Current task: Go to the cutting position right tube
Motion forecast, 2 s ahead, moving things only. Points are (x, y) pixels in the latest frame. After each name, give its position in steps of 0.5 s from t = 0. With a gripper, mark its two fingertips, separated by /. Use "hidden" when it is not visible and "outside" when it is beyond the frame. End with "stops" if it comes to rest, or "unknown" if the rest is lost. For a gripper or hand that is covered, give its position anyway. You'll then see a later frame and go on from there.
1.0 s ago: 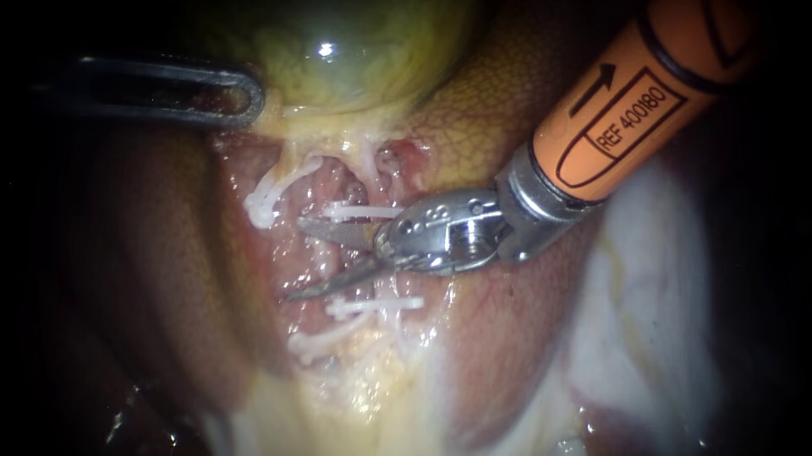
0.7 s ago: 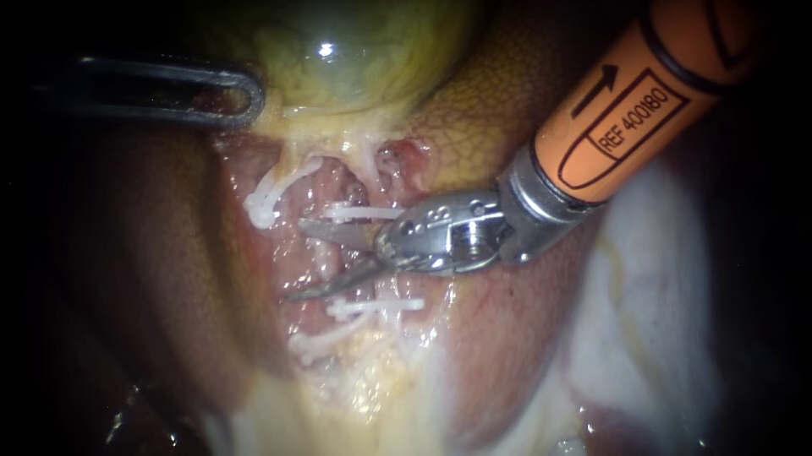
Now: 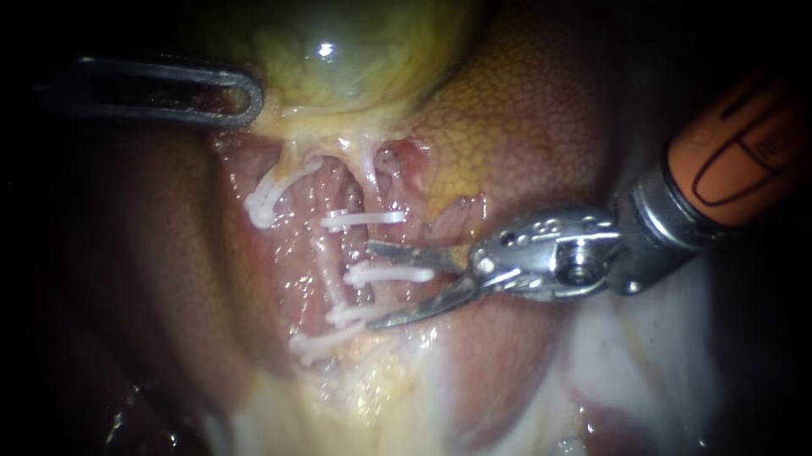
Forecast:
right gripper: (367, 244)/(365, 326) (400, 219)/(393, 282) (370, 238)/(346, 289) (303, 231)/(322, 286) (279, 236)/(307, 295)

